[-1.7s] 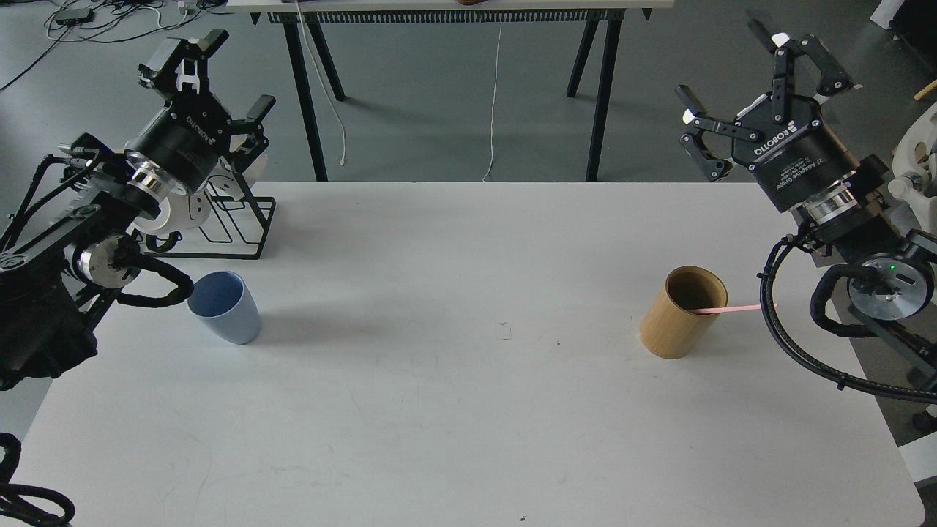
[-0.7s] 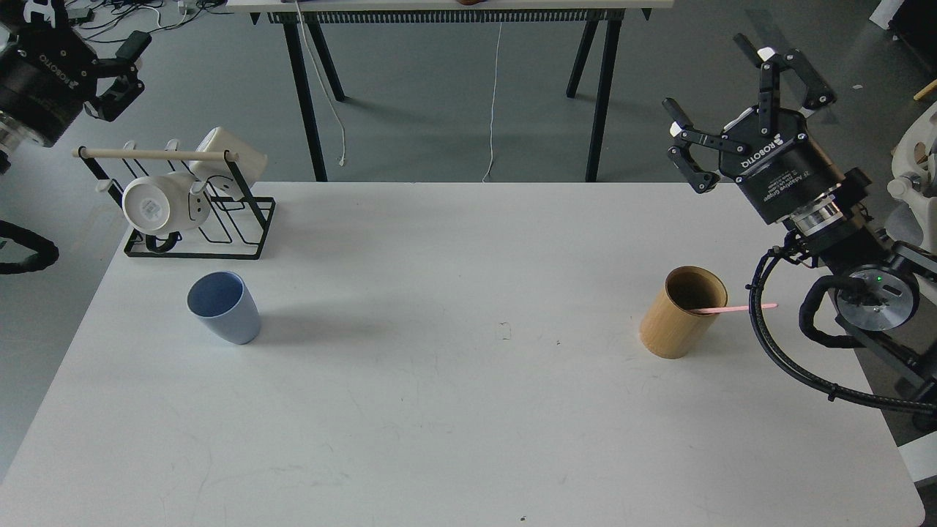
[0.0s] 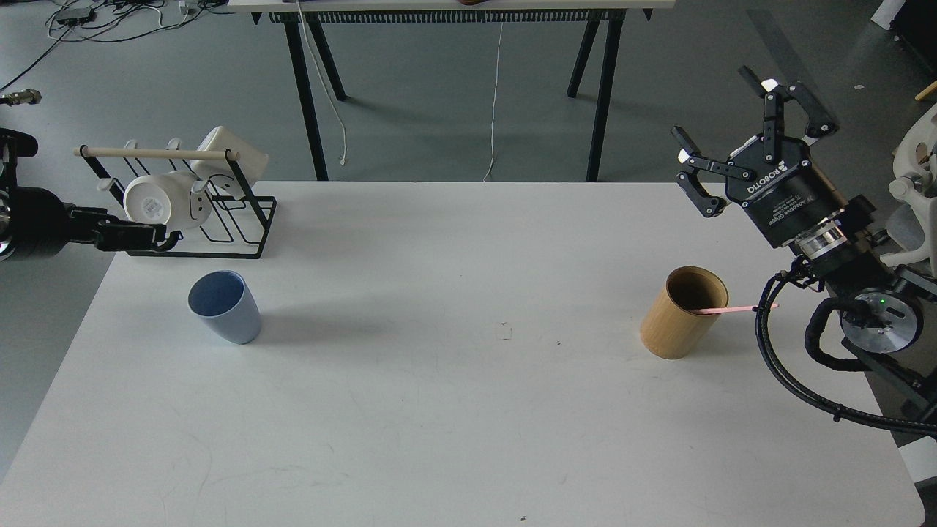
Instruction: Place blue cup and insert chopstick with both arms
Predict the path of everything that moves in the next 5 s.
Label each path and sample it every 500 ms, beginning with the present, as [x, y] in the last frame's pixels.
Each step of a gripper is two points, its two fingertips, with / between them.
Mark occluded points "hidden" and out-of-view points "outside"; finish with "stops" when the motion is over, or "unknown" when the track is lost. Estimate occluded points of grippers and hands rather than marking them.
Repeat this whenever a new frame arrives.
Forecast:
blue cup: [224, 307] [224, 307] [224, 307] [225, 309] [275, 279] [381, 209] [453, 258] [448, 288] [440, 292] stops
robot's left gripper: [154, 222]/[96, 207] [188, 262]/[133, 250] [206, 294]/[156, 283] [210, 300]/[195, 298] [204, 297]/[204, 297] [357, 204]/[357, 204] [440, 256]/[440, 256] [432, 274]/[432, 274] [433, 280]/[422, 267] [462, 219]/[418, 205] [323, 48]/[331, 105]
robot's right gripper: [742, 67]/[678, 123] [743, 83]/[680, 137] [743, 93]/[682, 146] [746, 102]/[685, 154] [746, 110]/[687, 161] [797, 79]/[729, 129] [826, 93]/[757, 140] [824, 99]/[756, 145] [825, 103]/[757, 149] [864, 57]/[794, 112] [844, 51]/[860, 79]

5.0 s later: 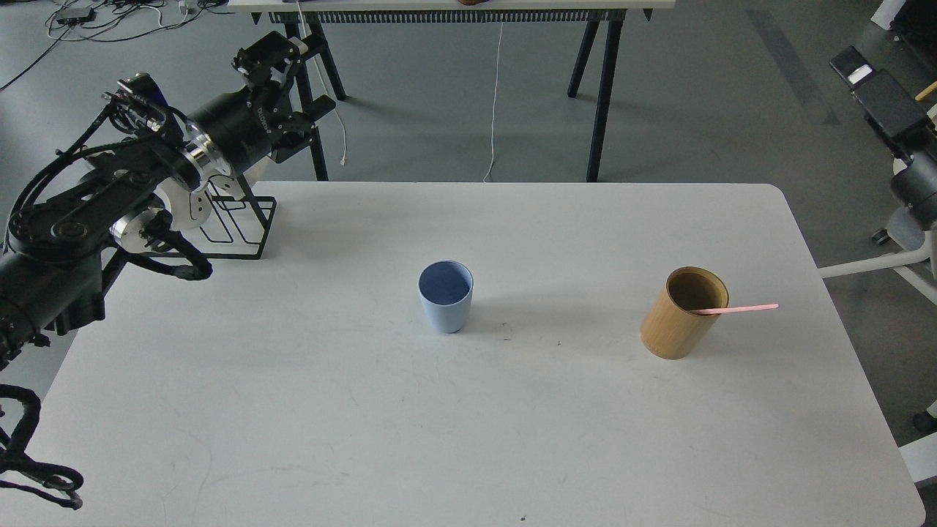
pink chopstick: [716, 310] [716, 310] [716, 310] [716, 310] [723, 306] [744, 281] [751, 159] [631, 131] [493, 194] [481, 227] [473, 249]
robot's left gripper: [318, 45]/[328, 103] [285, 40]/[316, 102] [291, 72]/[319, 131] [288, 79]/[316, 137] [286, 88]/[315, 145] [287, 90]/[316, 147] [287, 92]/[315, 149] [286, 101]/[314, 157] [275, 126]/[301, 179] [276, 130]/[302, 183] [282, 136]/[308, 188]
robot's right gripper: [842, 55]/[860, 81] [743, 241]/[781, 235] [715, 296]/[748, 290] [720, 293]/[740, 290] [734, 289]/[739, 289] [762, 260]/[762, 260] [817, 152]/[817, 152] [608, 78]/[608, 78] [498, 155]/[498, 155] [489, 206]/[489, 206] [475, 222]/[477, 220]

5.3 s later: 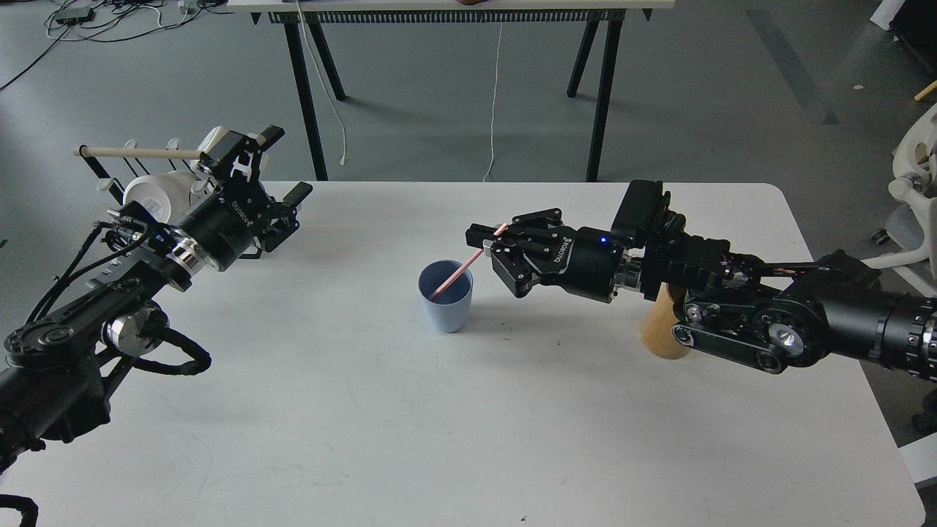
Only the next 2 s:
pink chopstick: [468, 262] [471, 283] stops
robot's left gripper: [283, 137]/[309, 189] [283, 136]/[309, 188] [279, 118]/[310, 172] [226, 69]/[275, 124] [209, 79]/[259, 132]
robot's right gripper: [462, 249]/[481, 222] [455, 220]/[488, 185] outside/[679, 23] [703, 51]/[659, 130] [690, 60]/[641, 131]

